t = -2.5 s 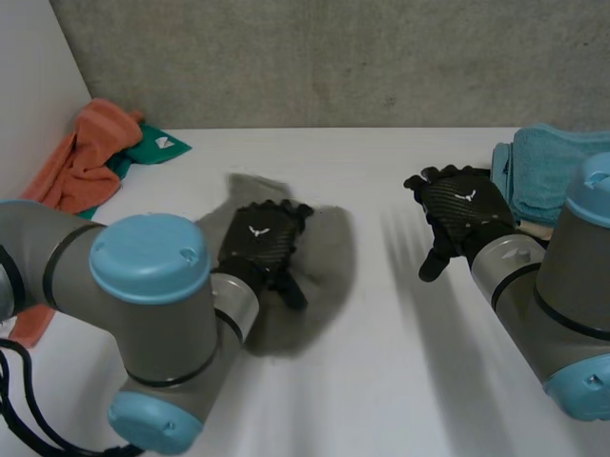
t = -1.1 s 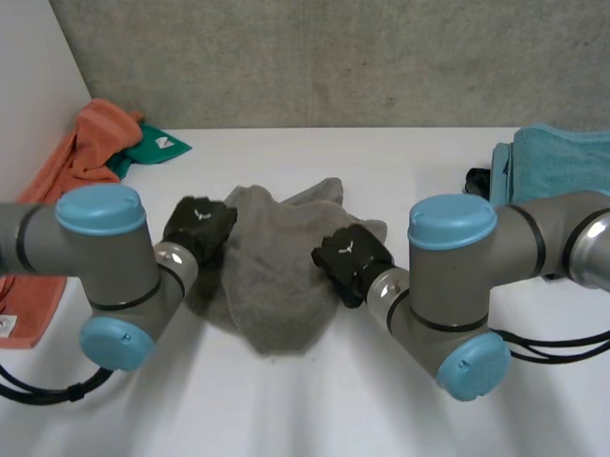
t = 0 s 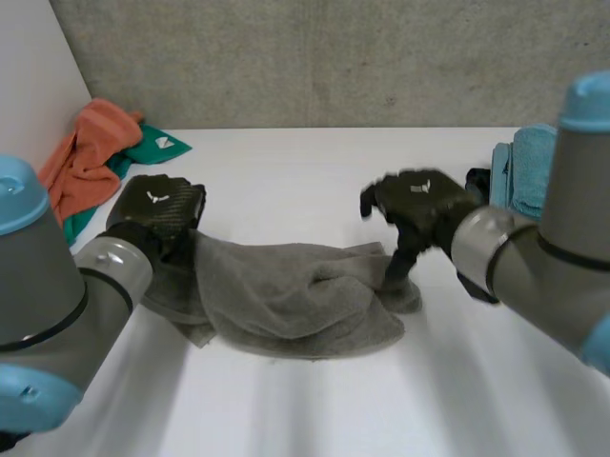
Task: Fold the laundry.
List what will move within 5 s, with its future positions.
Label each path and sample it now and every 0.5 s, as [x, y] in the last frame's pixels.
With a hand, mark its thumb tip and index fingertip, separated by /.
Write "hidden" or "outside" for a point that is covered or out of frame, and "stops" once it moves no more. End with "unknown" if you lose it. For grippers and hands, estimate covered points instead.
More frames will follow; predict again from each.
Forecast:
grey towel: [281, 293] [275, 291] [268, 289] [280, 277] [299, 233] [311, 162] [295, 184] [290, 260] [286, 274] [287, 272] [293, 261]
left robot hand: [176, 252]/[198, 221] [156, 273]/[176, 231] [137, 295]/[153, 241] [130, 301]/[144, 260] [121, 239]/[131, 212] [107, 129]/[114, 101] [135, 147]/[141, 124] [147, 253]/[156, 217] [165, 289]/[181, 221] [177, 372]/[195, 338] [168, 329]/[184, 297]
right robot hand: [391, 280]/[365, 213] [393, 290]/[369, 240] [395, 299]/[373, 266] [411, 262]/[391, 235] [454, 180]/[435, 153] [492, 57]/[475, 29] [457, 119]/[440, 90] [433, 276]/[403, 236] [418, 291]/[393, 250] [420, 292]/[394, 249] [425, 283]/[397, 238]

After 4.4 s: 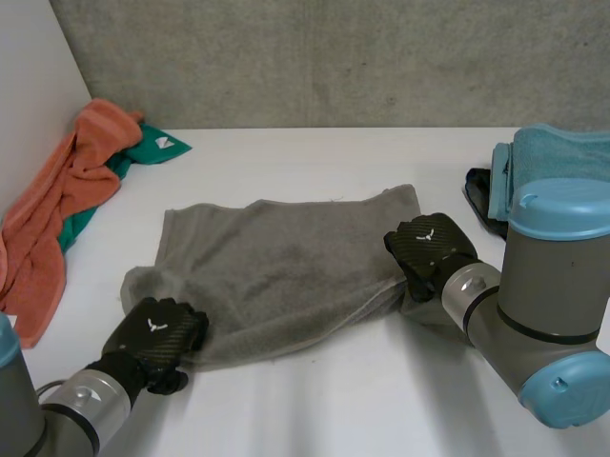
grey towel: [286, 274] [292, 263] [303, 260] [295, 180] [273, 118] [283, 233] [286, 272] [286, 272] [286, 264] stops
left robot hand: [179, 381]/[197, 347] [170, 338]/[186, 305] [161, 293]/[176, 263] [157, 265]/[172, 236] outside [144, 280]/[157, 243] [136, 333]/[153, 267] [114, 404]/[130, 350] [127, 354]/[141, 305] [137, 310]/[147, 267] [144, 292]/[152, 255]
right robot hand: [419, 294]/[394, 251] [424, 285]/[397, 241] [436, 270]/[401, 227] [450, 255]/[406, 215] outside [434, 277]/[411, 229] [471, 333]/[451, 259] [461, 356]/[442, 301] [456, 322]/[438, 295] [446, 315]/[427, 286] [444, 315]/[425, 285]

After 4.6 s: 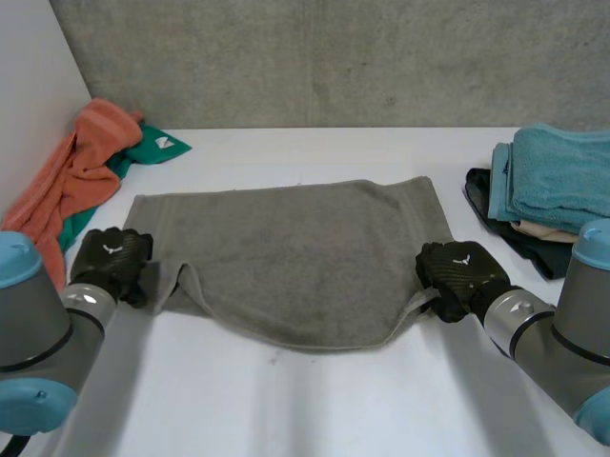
grey towel: [290, 262] [290, 262] [290, 262] [288, 261] [307, 316] [304, 286] [299, 283] [296, 284] [320, 286] [419, 305] [335, 305]
left robot hand: [139, 301]/[148, 259] [146, 289]/[153, 254] [152, 278]/[159, 249] [121, 307]/[138, 267] [110, 381]/[132, 350] [150, 270]/[161, 241] [140, 219]/[154, 152] [125, 272]/[137, 186] [118, 288]/[129, 199] [114, 288]/[125, 199] [112, 273]/[120, 181]
right robot hand: [444, 313]/[425, 284] [444, 315]/[425, 286] [444, 317]/[424, 288] [450, 315]/[427, 284] [534, 369]/[494, 343] [454, 254]/[437, 232] [466, 182]/[446, 144] [491, 289]/[468, 241] [529, 316]/[508, 279] outside [262, 290]/[242, 267]

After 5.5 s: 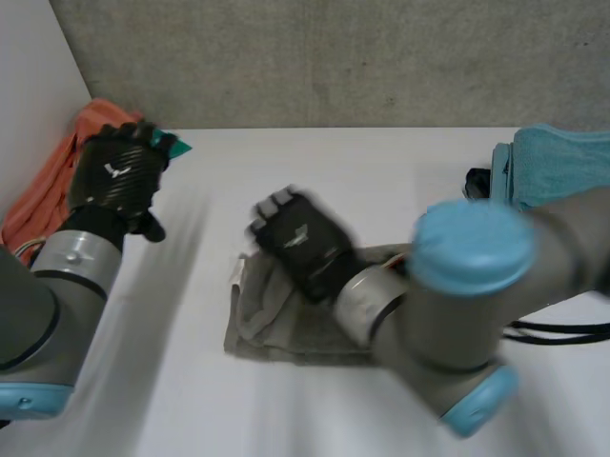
grey towel: [334, 305] [334, 305] [332, 305] [332, 305] [323, 305] [309, 307] [300, 308] [297, 308] [292, 309] stops
left robot hand: [158, 235]/[173, 139] [238, 286]/[257, 204] [241, 308]/[253, 230] [238, 306]/[250, 225] [217, 294]/[227, 209] [184, 276]/[190, 185] [184, 257]/[189, 159] [264, 300]/[281, 206] [243, 338]/[254, 252] [222, 323]/[232, 234] [202, 308]/[209, 215]
right robot hand: [310, 295]/[254, 230] [394, 343]/[354, 281] [434, 361]/[402, 306] [446, 360]/[413, 309] [396, 360]/[359, 315] [305, 361]/[262, 324] [297, 319]/[254, 249] [356, 312]/[330, 231] [333, 342]/[302, 267] [330, 359]/[294, 283] [327, 376]/[286, 299]

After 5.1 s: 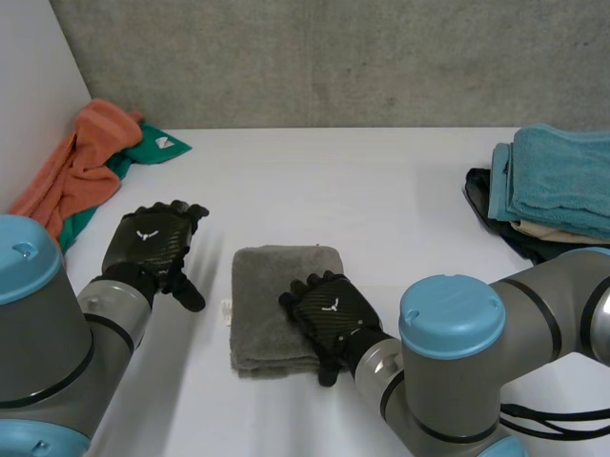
grey towel: [291, 310] [297, 308] [300, 302] [445, 148] [571, 145] [594, 155] [595, 156] [585, 164] [577, 171] [582, 167] [585, 164]
left robot hand: [198, 305]/[205, 211] [196, 308]/[203, 215] [195, 311]/[202, 218] [195, 311]/[201, 218] [194, 313]/[201, 221] [195, 316]/[202, 223] [195, 318]/[203, 225] [195, 320]/[203, 227] [189, 312]/[197, 217] [165, 264]/[164, 157] [152, 248]/[149, 139]
right robot hand: [326, 380]/[284, 302] [326, 358]/[292, 304] [324, 345]/[293, 299] [455, 166]/[428, 122] outside outside outside outside [552, 198]/[546, 135] [489, 205]/[485, 116] [414, 270]/[404, 174]

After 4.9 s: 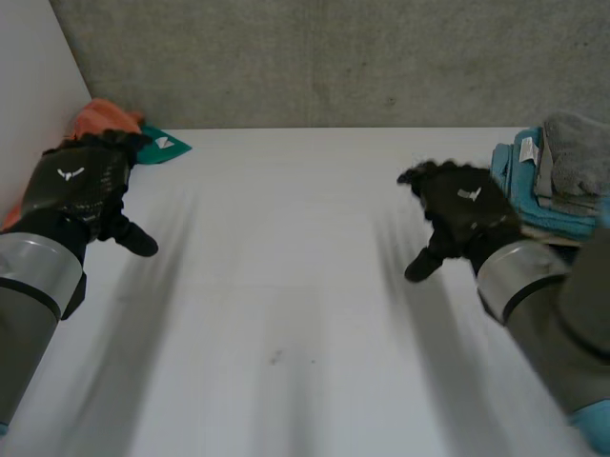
grey towel: [585, 164] [585, 164] hidden hidden hidden hidden hidden hidden [577, 162] [572, 160] [572, 160]
left robot hand: [152, 249]/[149, 140] [152, 242]/[149, 131] [160, 232]/[157, 118] [172, 222]/[169, 104] [184, 211]/[181, 91] [191, 202]/[188, 82] [195, 200]/[195, 80] [170, 207]/[170, 95] [91, 228]/[91, 139] [29, 249]/[32, 175] [29, 253]/[34, 184]
right robot hand: [411, 275]/[400, 180] [438, 235]/[431, 132] [442, 214]/[436, 105] [433, 203]/[429, 87] [426, 192]/[422, 70] [425, 189]/[418, 69] [423, 193]/[411, 75] [419, 198]/[406, 82] [416, 205]/[401, 92] [411, 218]/[393, 106] [410, 226]/[392, 117]

